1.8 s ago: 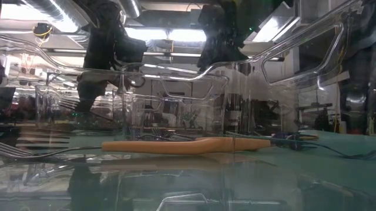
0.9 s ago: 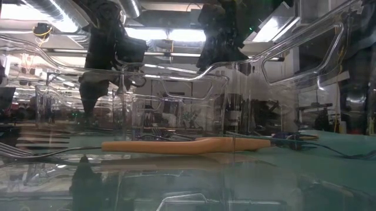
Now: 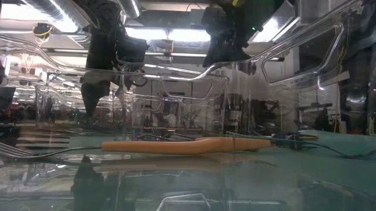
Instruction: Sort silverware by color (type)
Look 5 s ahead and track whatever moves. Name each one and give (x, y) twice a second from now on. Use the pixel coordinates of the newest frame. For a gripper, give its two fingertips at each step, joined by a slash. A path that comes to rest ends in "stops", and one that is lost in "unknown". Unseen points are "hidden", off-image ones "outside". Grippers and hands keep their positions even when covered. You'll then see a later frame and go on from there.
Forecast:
orange-handled fork: (261, 134) (261, 134) (261, 134) (261, 134) (261, 134) (261, 134) (261, 134) (261, 134) (261, 134) (261, 133) (259, 123)
robot's left gripper: (91, 112)/(91, 113) (92, 112)/(92, 114) (92, 112)/(92, 114) (95, 112)/(95, 114) (96, 113)/(96, 114) (101, 113)/(101, 114) (101, 113)/(101, 114) (101, 113)/(101, 114) (101, 112)/(101, 114) (104, 100)/(105, 101) (105, 85)/(106, 86)
robot's right gripper: (207, 71)/(205, 68) (236, 79)/(234, 77) (263, 98)/(259, 98) (270, 110)/(265, 110) (278, 126)/(272, 126) (277, 134)/(271, 134) (281, 136)/(275, 136) (289, 140)/(283, 140) (290, 145)/(284, 145) (289, 145)/(288, 145) (284, 139)/(283, 139)

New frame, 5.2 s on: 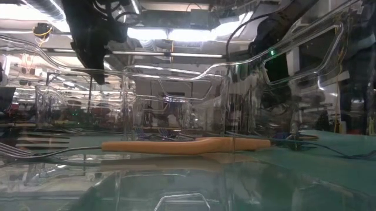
orange-handled fork: (257, 117) (254, 87) (236, 48) (226, 25) hidden (171, 17) (165, 68) (162, 70) (160, 72) (158, 74) (158, 76)
robot's left gripper: (103, 84)/(104, 84) (102, 81)/(102, 81) (102, 81)/(102, 81) (95, 82)/(95, 83) (88, 81)/(88, 81) (82, 78)/(81, 77) stops
robot's right gripper: (285, 136)/(284, 136) (286, 115)/(285, 115) (260, 70)/(258, 70) outside outside outside (165, 81)/(164, 81) (168, 93)/(166, 93) (167, 92)/(165, 93) (162, 96)/(160, 96) (163, 96)/(160, 96)

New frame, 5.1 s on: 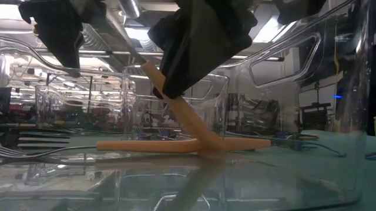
orange-handled fork: (158, 76) (139, 111) (121, 146) (115, 157) stops
robot's left gripper: (80, 77)/(79, 77) (41, 73)/(38, 71) outside outside outside outside outside outside outside outside outside
robot's right gripper: (165, 96)/(158, 96) (169, 94)/(154, 96) (169, 94)/(154, 96) (169, 94)/(154, 96) (169, 94)/(154, 96) (169, 94)/(154, 96) (169, 94)/(154, 96) (169, 94)/(154, 96) (169, 93)/(154, 95) (167, 92)/(151, 94) (160, 87)/(145, 90)

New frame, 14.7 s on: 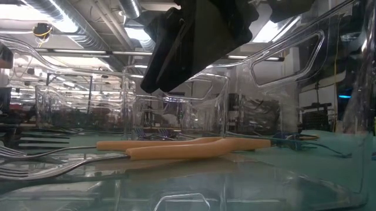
orange-handled fork: (116, 158) (116, 158) (116, 158) (125, 159) stops
orange-handled fork: (106, 147) (106, 147) (106, 147) (115, 147) stops
robot's right gripper: (159, 89)/(145, 91) (159, 89)/(145, 91) (158, 89)/(145, 91) (158, 89)/(145, 91) (159, 89)/(145, 91) (158, 89)/(145, 91) (158, 89)/(145, 91) (158, 89)/(145, 91) (159, 89)/(145, 91) outside/(196, 17) outside

